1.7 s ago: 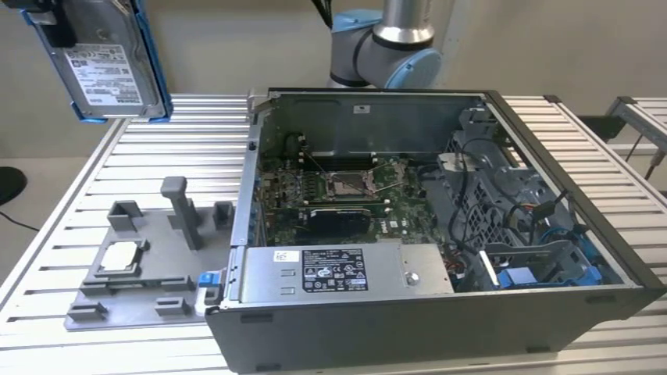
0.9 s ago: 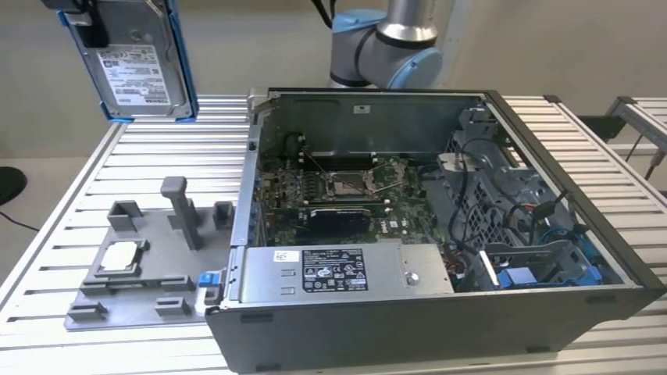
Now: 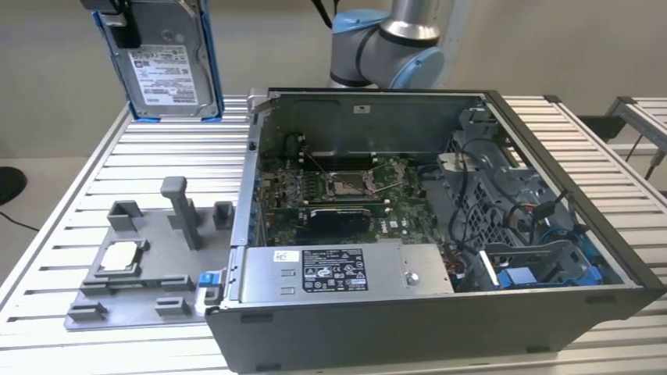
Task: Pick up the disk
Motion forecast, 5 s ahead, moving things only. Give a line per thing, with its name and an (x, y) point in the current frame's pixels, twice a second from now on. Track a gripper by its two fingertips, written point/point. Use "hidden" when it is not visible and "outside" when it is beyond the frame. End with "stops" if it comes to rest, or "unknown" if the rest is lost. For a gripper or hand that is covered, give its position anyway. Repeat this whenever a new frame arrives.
hard disk in blue caddy: (163, 53) (181, 53) (201, 53) (220, 53) (239, 53) (256, 53) (277, 53) (302, 53) (324, 53) (342, 54) (360, 54)
gripper: (145, 41)/(145, 41) (165, 42)/(165, 42) (187, 42)/(187, 42) (207, 42)/(207, 42) (226, 42)/(226, 42) (247, 43)/(247, 43) (267, 43)/(267, 43) (287, 43)/(287, 43) (310, 43)/(310, 43) (329, 44)/(329, 44) (348, 44)/(348, 44)

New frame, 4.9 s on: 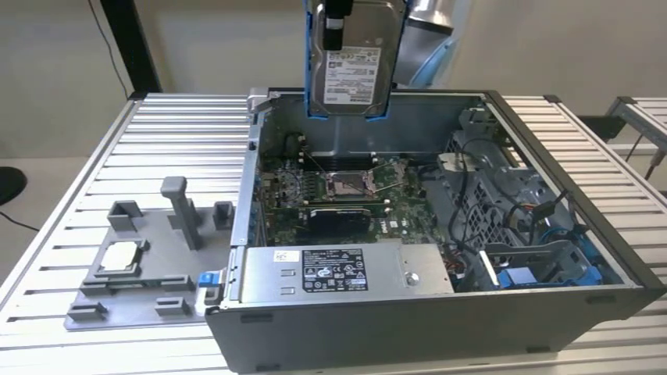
hard disk in blue caddy: (355, 54) (377, 54) (390, 54) (398, 55) (404, 57) (411, 68) (417, 78) (423, 89) (429, 99) (435, 111) (443, 121)
gripper: (345, 44)/(345, 44) (363, 44)/(363, 44) (381, 44)/(381, 44) (390, 44)/(390, 44) (393, 49)/(393, 49) (398, 58)/(398, 58) (403, 68)/(403, 68) (409, 78)/(409, 78) (415, 90)/(415, 90) (422, 103)/(422, 103) (429, 115)/(429, 115)

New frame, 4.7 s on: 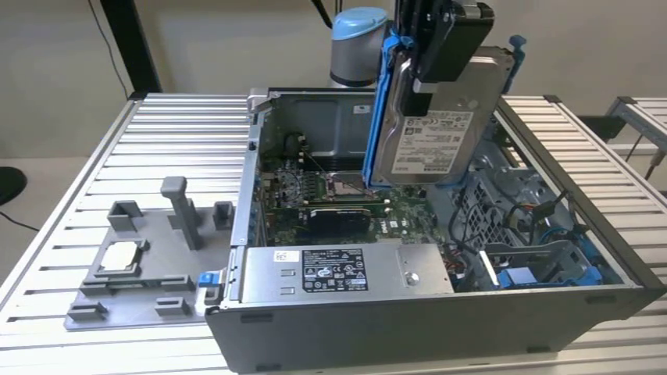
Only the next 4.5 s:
hard disk in blue caddy: (438, 116) (446, 125) (457, 132) (470, 139) (491, 144) (515, 148) (539, 152) (560, 154) (585, 156) (610, 158)
gripper: (425, 108)/(425, 108) (432, 119)/(432, 119) (442, 126)/(442, 126) (457, 132)/(457, 132) (476, 136)/(476, 136) (497, 140)/(497, 140) (522, 144)/(522, 144) (546, 148)/(546, 148) (570, 149)/(570, 149) (595, 152)/(595, 152)

